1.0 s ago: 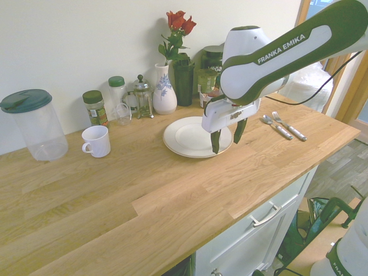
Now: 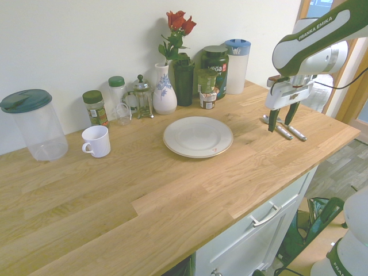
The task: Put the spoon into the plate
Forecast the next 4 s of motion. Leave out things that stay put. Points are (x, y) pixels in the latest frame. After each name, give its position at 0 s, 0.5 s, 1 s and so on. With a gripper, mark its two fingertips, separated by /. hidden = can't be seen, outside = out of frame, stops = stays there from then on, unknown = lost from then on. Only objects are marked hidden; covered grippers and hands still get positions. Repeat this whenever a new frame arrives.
metal spoon: (278, 127) (278, 127) (278, 127) (274, 128) (272, 129) (269, 124) (245, 110) (215, 120) (207, 128)
robot gripper: (271, 131)/(286, 125) (274, 136)/(289, 130) (272, 139)/(288, 132) (273, 138)/(283, 134) (275, 137)/(280, 135) (274, 132)/(279, 130) (251, 118)/(256, 116) (222, 130)/(226, 127) (214, 137)/(218, 134)

